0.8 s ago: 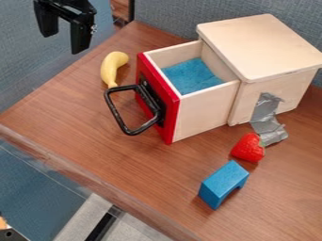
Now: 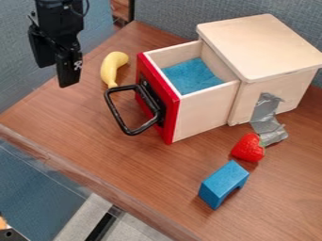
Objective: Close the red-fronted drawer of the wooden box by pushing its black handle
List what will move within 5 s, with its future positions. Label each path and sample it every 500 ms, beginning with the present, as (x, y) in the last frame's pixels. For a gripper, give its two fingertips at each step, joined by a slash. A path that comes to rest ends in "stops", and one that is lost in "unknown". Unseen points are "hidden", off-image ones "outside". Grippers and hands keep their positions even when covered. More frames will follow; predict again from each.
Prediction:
red-fronted wooden drawer with black handle: (184, 92) (184, 92) (184, 92) (184, 91) (186, 91) (189, 90) (196, 88) (207, 84) (222, 80) (233, 77) (239, 75)
black robot gripper: (46, 65)/(68, 85) (58, 87)/(77, 111) (71, 110)/(85, 137) (83, 111)/(96, 138) (88, 95)/(102, 117) (89, 94)/(104, 117) (97, 89)/(112, 111) (107, 86)/(123, 107) (122, 84)/(139, 105) (133, 81)/(150, 101) (139, 78)/(156, 98)

